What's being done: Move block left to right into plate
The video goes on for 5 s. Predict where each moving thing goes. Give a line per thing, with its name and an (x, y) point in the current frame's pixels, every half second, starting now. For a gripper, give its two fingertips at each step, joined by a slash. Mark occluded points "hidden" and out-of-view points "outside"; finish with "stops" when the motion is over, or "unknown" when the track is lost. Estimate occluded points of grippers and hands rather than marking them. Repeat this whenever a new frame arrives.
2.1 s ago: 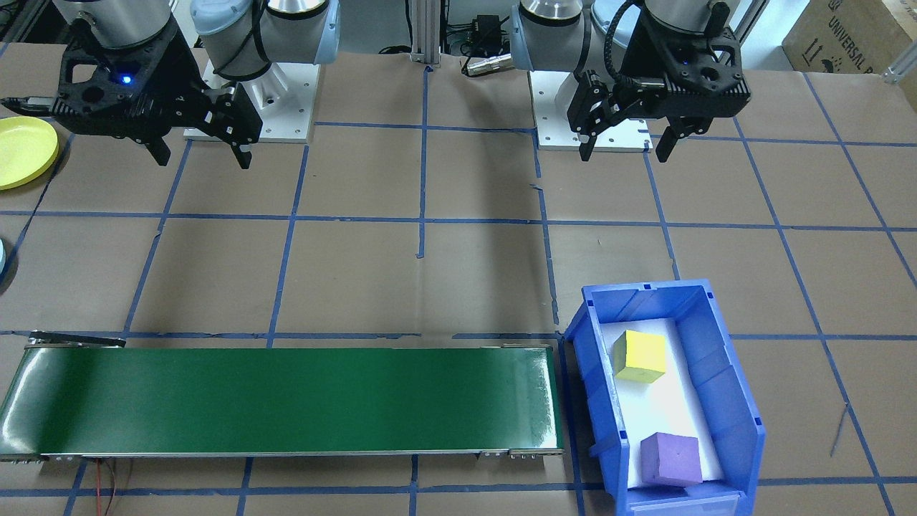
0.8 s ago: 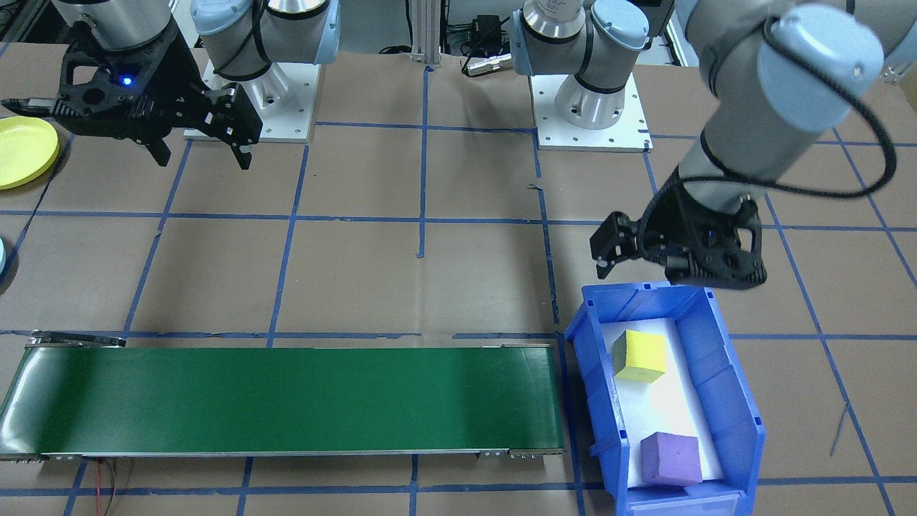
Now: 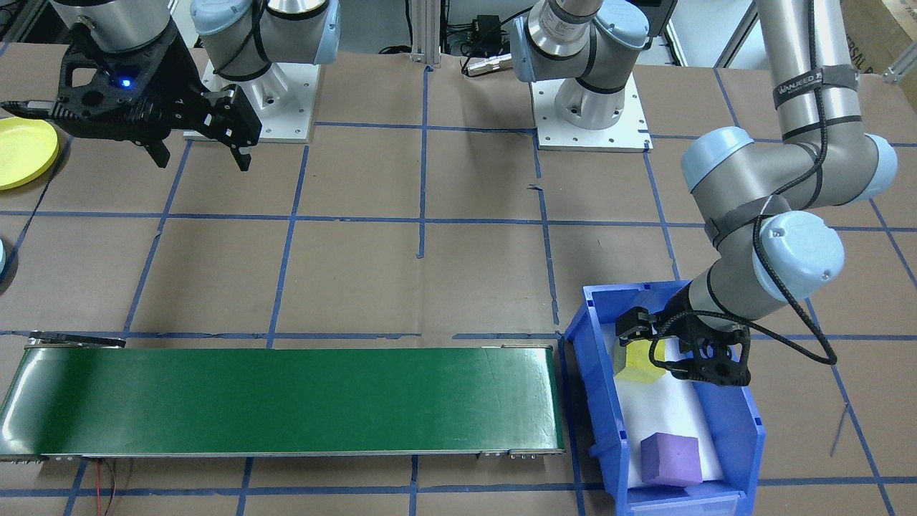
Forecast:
yellow block: (639, 355) (653, 365) (667, 374) (631, 380) (548, 382) (498, 382) (473, 382) (449, 381) (428, 381) (410, 381) (387, 382)
robot's left gripper: (680, 350)/(624, 344) (649, 356)/(623, 353) (657, 368)/(638, 365) (684, 359)/(659, 358) (554, 374)/(512, 370) (531, 374)/(469, 366) (546, 362)/(480, 354) (675, 386)/(605, 382) (733, 435)/(665, 431) (701, 454)/(642, 447) (674, 466)/(648, 462)

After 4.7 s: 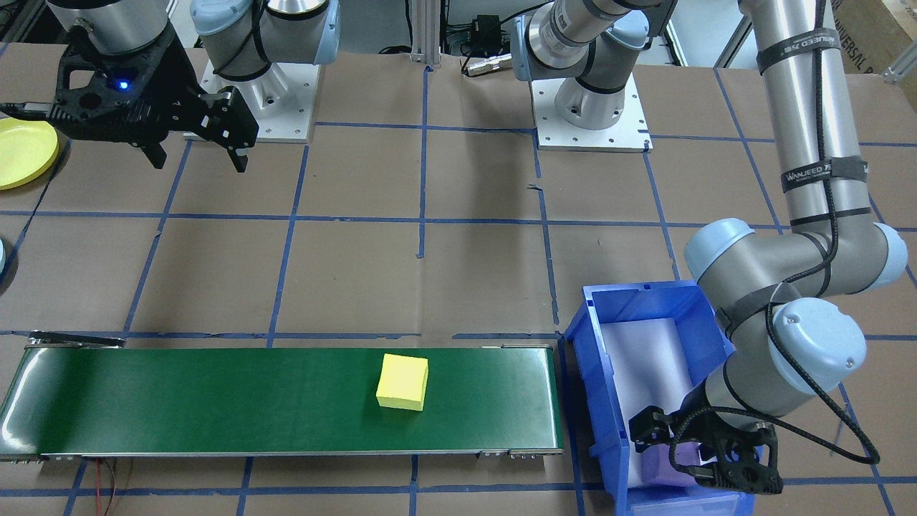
yellow block: (403, 381) (376, 382) (350, 382) (326, 383) (308, 383) (285, 383) (258, 384) (238, 384) (218, 384) (191, 385) (163, 386)
purple block: (669, 459) (655, 439) (641, 419) (615, 403) (548, 397) (509, 393) (493, 390) (475, 390) (456, 390) (427, 391) (398, 391)
robot's left gripper: (690, 462)/(642, 455) (676, 467)/(651, 463) (708, 446)/(679, 442) (614, 400)/(585, 393) (551, 401)/(495, 383) (554, 388)/(492, 371) (587, 267)/(516, 251) (616, 168)/(543, 155) (649, 150)/(575, 140) (688, 160)/(613, 156) (697, 162)/(623, 158)
robot's right gripper: (241, 167)/(165, 164) (241, 167)/(165, 164) (240, 167)/(164, 164) (240, 167)/(164, 164) (236, 169)/(161, 166) (232, 171)/(157, 167) (185, 182)/(110, 175) (80, 230)/(5, 218) (57, 316)/outside (101, 377)/(39, 381) (137, 395)/(87, 397)

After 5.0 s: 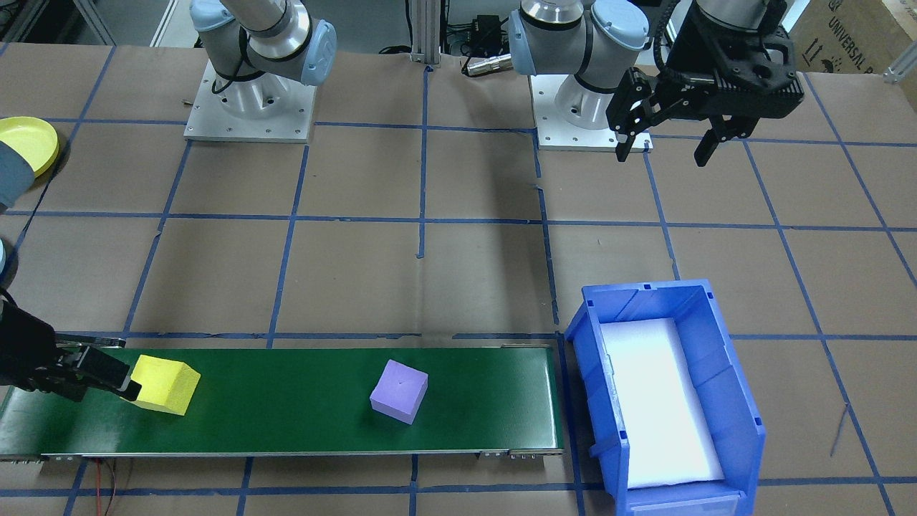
yellow block: (163, 386) (136, 385) (109, 384) hidden hidden hidden (5, 138) (12, 140) (18, 141) stops
purple block: (398, 391) (374, 391) (351, 391) (327, 392) (304, 393) (281, 393) (256, 393) (232, 393) (207, 393) (184, 393) (161, 393)
robot's right gripper: (137, 395)/(85, 396) (161, 397)/(122, 394) (138, 384)/(126, 383) (72, 353)/(59, 352) outside outside (12, 133)/outside (5, 141)/outside outside (20, 270)/outside (78, 357)/(32, 341)

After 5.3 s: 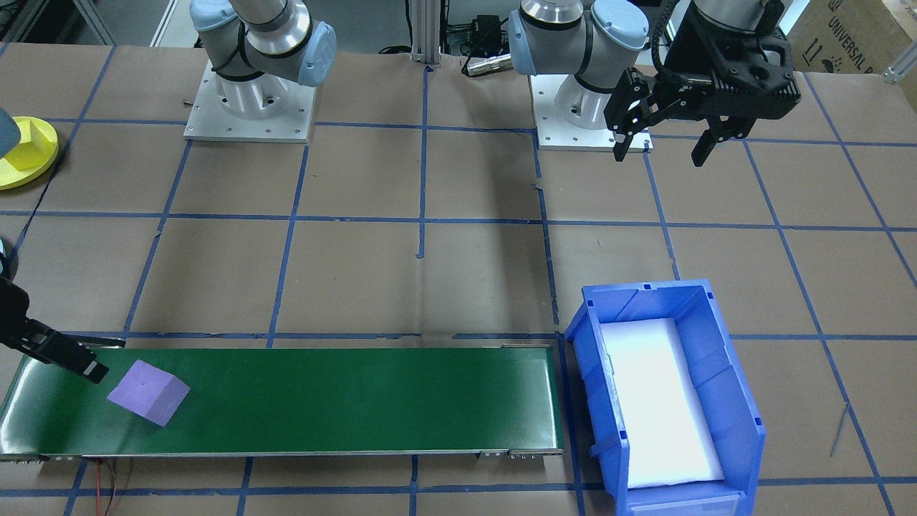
purple block: (148, 393) (126, 392) (105, 392) hidden hidden hidden hidden hidden hidden hidden hidden
robot's right gripper: (103, 377)/(60, 357) (128, 399)/(90, 377) (126, 403)/(114, 398) (85, 384)/(74, 382) outside outside outside outside (47, 218)/outside (216, 193)/(143, 183) (251, 179)/(179, 170)

